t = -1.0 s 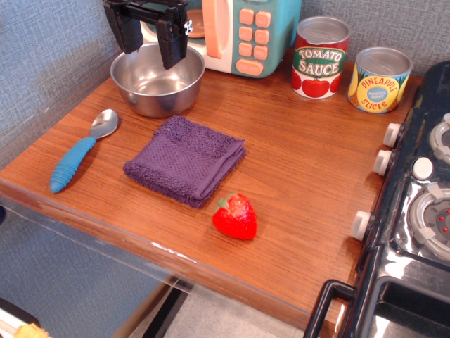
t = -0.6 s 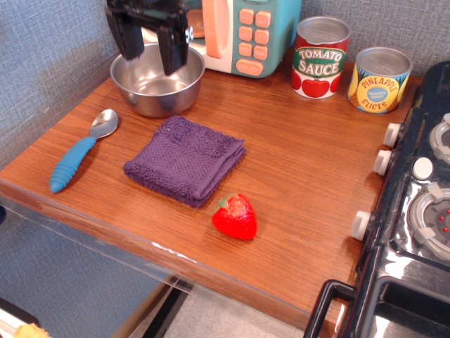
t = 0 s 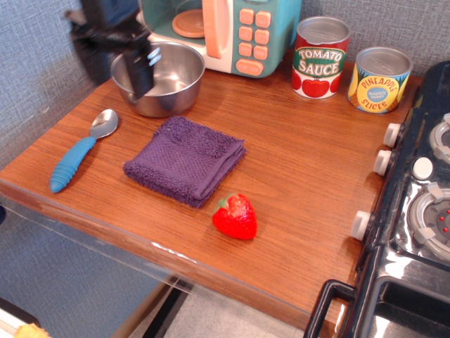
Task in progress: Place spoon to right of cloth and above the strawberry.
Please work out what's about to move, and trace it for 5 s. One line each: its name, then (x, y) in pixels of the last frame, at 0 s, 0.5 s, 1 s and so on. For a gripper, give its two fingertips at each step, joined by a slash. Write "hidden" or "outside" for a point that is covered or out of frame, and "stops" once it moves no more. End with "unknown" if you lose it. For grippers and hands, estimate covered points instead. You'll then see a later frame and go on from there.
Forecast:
blue-handled metal spoon: (83, 150) (83, 150) (83, 150) (83, 150) (82, 150) (80, 149) (94, 142) (131, 125) (168, 108) (260, 115) (288, 140)
black robot gripper: (100, 82)/(140, 97) (52, 126)/(96, 140) (42, 153)/(87, 164) (30, 167)/(76, 177) (40, 166)/(80, 178) (49, 165)/(78, 174) (69, 157)/(91, 165) (106, 140)/(128, 148) (143, 123)/(165, 131) (235, 132)/(257, 139) (261, 158)/(284, 164)

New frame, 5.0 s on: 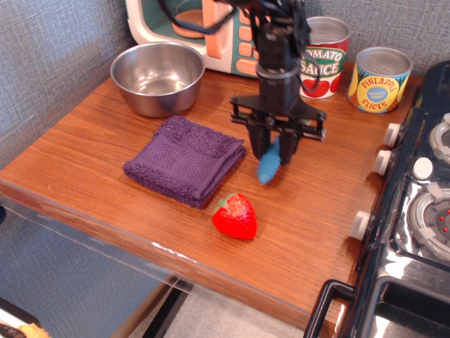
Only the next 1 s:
blue-handled metal spoon: (288, 140) (296, 150) (296, 150)
black robot gripper: (261, 158)/(284, 164) (269, 156)/(297, 164) (255, 118)/(299, 131)

